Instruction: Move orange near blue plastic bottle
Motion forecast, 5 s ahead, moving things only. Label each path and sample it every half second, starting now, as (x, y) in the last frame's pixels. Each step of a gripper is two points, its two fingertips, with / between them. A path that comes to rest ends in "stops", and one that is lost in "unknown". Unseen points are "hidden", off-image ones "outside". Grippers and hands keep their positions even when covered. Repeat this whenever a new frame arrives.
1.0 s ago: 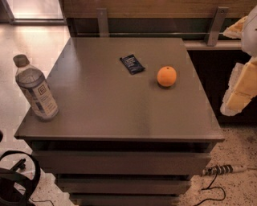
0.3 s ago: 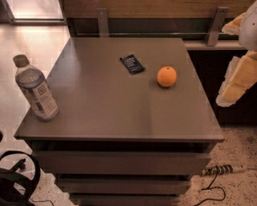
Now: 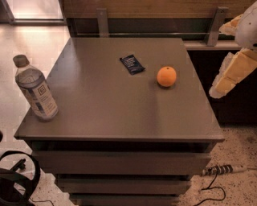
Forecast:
robot gripper with yellow fingers: (214, 94)/(220, 30) (199, 91)/(211, 37) (188, 91)/(204, 44) (180, 91)/(198, 50) (176, 92)/(193, 54) (173, 93)/(188, 58) (166, 94)/(180, 61) (161, 91)/(172, 64) (156, 85)/(162, 70) (155, 84)/(161, 71) (155, 83)/(159, 72)

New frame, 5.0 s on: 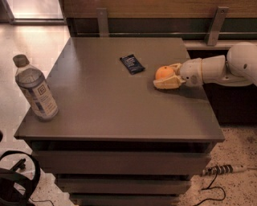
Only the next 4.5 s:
orange: (165, 76) (162, 75) (153, 74) (139, 82) (121, 95) (105, 103) (93, 104) (81, 105) (78, 106) (77, 106)
robot gripper with yellow fingers: (155, 83)/(159, 72) (152, 83)/(156, 72) (143, 83)/(147, 71) (128, 91)/(132, 78) (109, 105)/(114, 91) (93, 114)/(97, 100) (82, 116)/(86, 102) (71, 117)/(74, 103) (67, 117)/(70, 103) (66, 117)/(69, 103)

